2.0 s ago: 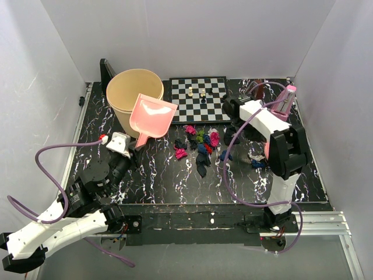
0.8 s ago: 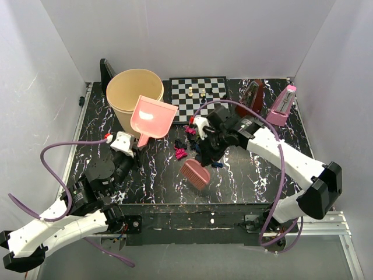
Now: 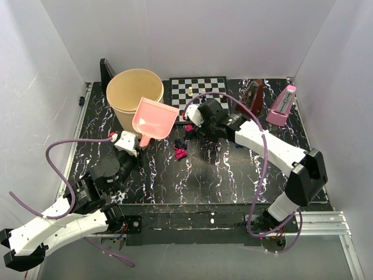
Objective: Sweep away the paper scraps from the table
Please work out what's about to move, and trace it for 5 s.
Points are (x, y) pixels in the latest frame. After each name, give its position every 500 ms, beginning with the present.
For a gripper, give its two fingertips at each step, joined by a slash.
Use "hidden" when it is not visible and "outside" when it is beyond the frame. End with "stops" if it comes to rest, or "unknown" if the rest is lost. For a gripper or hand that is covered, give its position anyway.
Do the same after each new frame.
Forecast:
pink dustpan: (154, 121) (178, 143) (189, 169) (197, 168) (202, 167) (204, 165) (201, 167) (198, 164) (193, 149) (176, 111) (155, 83)
pink hand brush: (211, 128) (244, 118) (251, 121) (245, 121) (237, 137) (212, 151) (226, 138) (236, 135) (242, 133) (241, 134) (237, 135)
large magenta paper scrap: hidden (225, 126) (224, 126) (216, 133) (210, 137) (200, 140) (196, 143) (195, 142) hidden (195, 142) (195, 142)
blue paper scrap: hidden (231, 135) (231, 136) (219, 150) (212, 157) (203, 170) (198, 170) (195, 167) (191, 154) (174, 117) (149, 89)
blue paper scrap: (238, 145) (243, 142) (244, 142) (232, 151) (224, 156) (210, 166) (205, 169) (201, 166) (197, 153) (182, 115) (156, 84)
dark navy paper scrap: hidden (207, 128) (207, 128) (204, 128) (202, 128) hidden (200, 134) (200, 134) hidden (200, 134) (200, 134)
long black paper scrap: hidden (214, 128) (213, 128) (206, 128) (203, 128) hidden (206, 128) stops
robot's left gripper: (143, 144)/(147, 145) (162, 156)/(165, 159) (174, 174)/(177, 176) (184, 174)/(187, 176) (186, 174)/(189, 176) (187, 173)/(190, 175) (185, 176)/(187, 178) (183, 172)/(186, 174) (177, 162)/(181, 164) (159, 130)/(163, 132) (145, 96)/(148, 95)
robot's right gripper: (214, 131)/(214, 130) (243, 110)/(245, 109) (251, 119)/(252, 119) (231, 125)/(232, 124) (237, 131)/(238, 130) (214, 147)/(215, 146) (229, 136)/(230, 135) (235, 132)/(236, 132) (243, 127)/(245, 127) (243, 133)/(244, 133) (239, 136)/(241, 135)

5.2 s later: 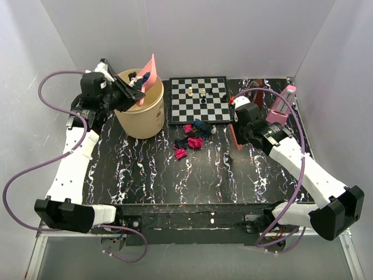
pink dustpan: (148, 77) (136, 71) (140, 70) (140, 73) (142, 70) (156, 92) (166, 112) (185, 145) (189, 173) (194, 168) (195, 162)
pink hand brush: (236, 136) (236, 136) (235, 140) (217, 147) (184, 154) (182, 144) (208, 134) (232, 120) (224, 125) (212, 145) (215, 146)
magenta paper scrap: (181, 153) (181, 153) (181, 153) (181, 153) (181, 153) (188, 153) (204, 151) (203, 150) (203, 150) (199, 162) (194, 165)
large magenta paper scrap: (195, 142) (195, 142) (195, 142) (195, 142) (195, 142) (200, 143) (212, 143) (211, 143) (211, 143) (206, 157) (198, 163)
small black paper scrap: (180, 143) (180, 143) (180, 143) (180, 143) (181, 143) (182, 143) hidden hidden (199, 141) hidden hidden
robot's left gripper: (142, 97)/(144, 95) (138, 92)/(137, 89) (140, 101)/(139, 98) (135, 79)/(135, 77) (143, 103)/(146, 102) (145, 115)/(149, 115) (154, 128)/(157, 129) (168, 157)/(171, 159) (174, 179)/(177, 181) (178, 176)/(181, 178) (179, 170)/(182, 172)
robot's right gripper: (239, 136)/(240, 135) (239, 136)/(240, 136) (239, 139)/(241, 139) (223, 145)/(225, 144) (184, 147)/(185, 147) (186, 137)/(187, 137) (207, 128)/(208, 128) (236, 113)/(237, 113) (221, 120)/(222, 120) (211, 142)/(212, 141) (213, 145)/(213, 144)

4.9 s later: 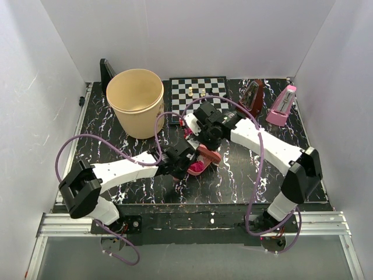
pink dustpan: (195, 164) (194, 157) (188, 138) (160, 92) (143, 82) (139, 69) (140, 85) (144, 58) (174, 123) (179, 144) (185, 167)
pink hand brush: (209, 153) (231, 129) (235, 128) (232, 130) (230, 132) (228, 134) (228, 135) (225, 133) (195, 130) (202, 133) (208, 121)
magenta paper scrap: (196, 167) (190, 160) (184, 143) (154, 98) (134, 92) hidden hidden hidden hidden hidden hidden
large magenta paper scrap: (199, 165) (195, 158) (189, 140) (163, 92) (135, 87) hidden hidden hidden hidden hidden hidden
small magenta paper scrap: (188, 130) (188, 129) hidden (188, 129) (188, 129) (188, 129) (188, 129) (188, 129) hidden (195, 128) (196, 129)
round blue paper scrap: hidden (200, 127) (200, 127) (200, 127) (200, 127) (200, 127) (200, 127) (200, 127) hidden hidden (213, 131)
long black paper scrap: hidden (191, 146) (185, 127) (153, 83) (125, 89) hidden hidden (139, 106) hidden (139, 106) (139, 106)
robot's left gripper: (180, 172)/(183, 174) (176, 167)/(179, 169) (168, 151)/(172, 152) (148, 110)/(152, 110) (140, 102)/(140, 99) (136, 94)/(136, 91) (141, 107)/(139, 104) (140, 85)/(140, 84) (163, 140)/(166, 141) (163, 160)/(166, 161) (168, 174)/(171, 176)
robot's right gripper: (210, 149)/(211, 148) (235, 129)/(236, 128) (240, 128)/(241, 128) (237, 131)/(238, 130) (236, 132)/(237, 132) (234, 134)/(235, 134) (233, 135)/(235, 134) (231, 132)/(232, 132) (203, 124)/(204, 124) (209, 129)/(210, 129) (218, 116)/(219, 116)

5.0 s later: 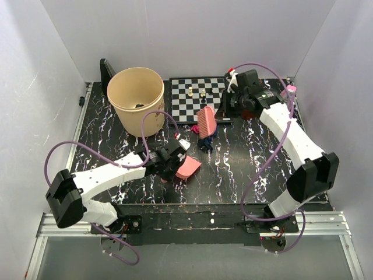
pink dustpan: (185, 167) (191, 167) (192, 166) (192, 166) (192, 166) (192, 166) (193, 165) (192, 165) (190, 164) (188, 163) (185, 162)
pink hand brush: (208, 121) (232, 113) (214, 122) (207, 130) (232, 127) (217, 145) (205, 142) (197, 138) (195, 138) (199, 136) (198, 117)
small magenta paper scrap: (196, 129) (197, 129) (197, 130) hidden hidden hidden hidden hidden (188, 142) stops
green paper scrap: hidden (206, 131) (204, 133) (204, 144) (205, 149) (203, 149) hidden hidden hidden hidden hidden
round blue paper scrap: (213, 131) (214, 130) (213, 133) (215, 148) (216, 154) (213, 155) (199, 163) (197, 164) (195, 164) (193, 162) (191, 161)
dark navy paper scrap: (205, 143) (205, 143) (205, 143) (205, 154) (205, 157) (205, 158) (196, 169) (193, 170) (192, 169) (190, 168) (188, 167)
robot's left gripper: (168, 174)/(171, 176) (175, 175)/(178, 177) (177, 175)/(180, 176) (177, 175)/(180, 176) (177, 174)/(180, 176) (177, 174)/(180, 176) (177, 174)/(180, 176) (177, 177)/(180, 178) (174, 179)/(178, 180) (172, 178)/(175, 179) (171, 177)/(174, 179)
robot's right gripper: (217, 116)/(218, 116) (233, 108)/(234, 107) (210, 121)/(210, 120) (204, 137)/(205, 136) (230, 123)/(231, 122) (217, 141)/(218, 140) (209, 137)/(210, 137) (210, 125)/(211, 124) (199, 138)/(200, 137) (207, 133)/(207, 132) (205, 112)/(206, 112)

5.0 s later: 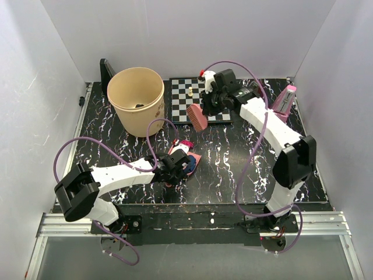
pink dustpan: (185, 162) (185, 162) (184, 160) (186, 148) (176, 111) (154, 67) (140, 61) (149, 67) (191, 117) (187, 134) (186, 140)
pink hand brush: (198, 116) (190, 134) (195, 128) (217, 123) (223, 131) (220, 143) (220, 144) (227, 140) (248, 136) (237, 137) (239, 136)
small magenta paper scrap: (186, 144) hidden hidden (185, 140) (170, 105) (145, 71) (132, 105) stops
green paper scrap: hidden hidden hidden hidden hidden (145, 77) (142, 105) stops
round blue paper scrap: (191, 161) (191, 161) (190, 160) (192, 148) (179, 109) (153, 65) hidden hidden hidden hidden hidden
dark navy paper scrap: (188, 167) (188, 167) (187, 167) (189, 154) (175, 117) (149, 76) hidden hidden hidden hidden hidden
robot's left gripper: (171, 177)/(174, 179) (171, 177)/(174, 178) (170, 176)/(174, 177) (170, 166)/(174, 168) (162, 126)/(166, 127) (148, 92)/(148, 89) (141, 83)/(139, 81) (145, 87)/(145, 85) (180, 141)/(184, 141) (176, 154)/(179, 155) (178, 156)/(181, 157)
robot's right gripper: (204, 113)/(205, 112) (197, 129)/(198, 128) (205, 124)/(206, 123) (228, 122)/(229, 122) (232, 132)/(233, 132) (229, 142)/(231, 142) (229, 143)/(230, 143) (235, 139)/(236, 139) (259, 141)/(260, 142) (246, 144)/(247, 144) (249, 137)/(250, 137)

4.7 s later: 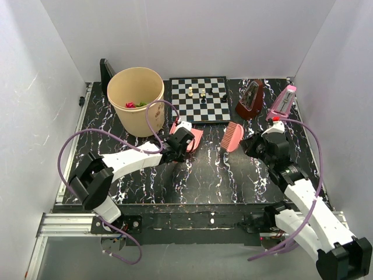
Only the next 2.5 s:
pink dustpan: (185, 139) (186, 140) (184, 143) (183, 146) stops
pink hand brush: (234, 138) (242, 135) (241, 139) (239, 143) stops
robot's left gripper: (177, 154)/(180, 155) (178, 156)/(181, 157) (177, 154)/(181, 155) (167, 138)/(186, 142) (139, 133)/(161, 132) (129, 137)/(151, 133)
robot's right gripper: (242, 141)/(243, 142) (253, 134)/(254, 135) (251, 131)/(261, 143) (262, 121)/(275, 132) (262, 124)/(275, 129) (262, 134)/(276, 139)

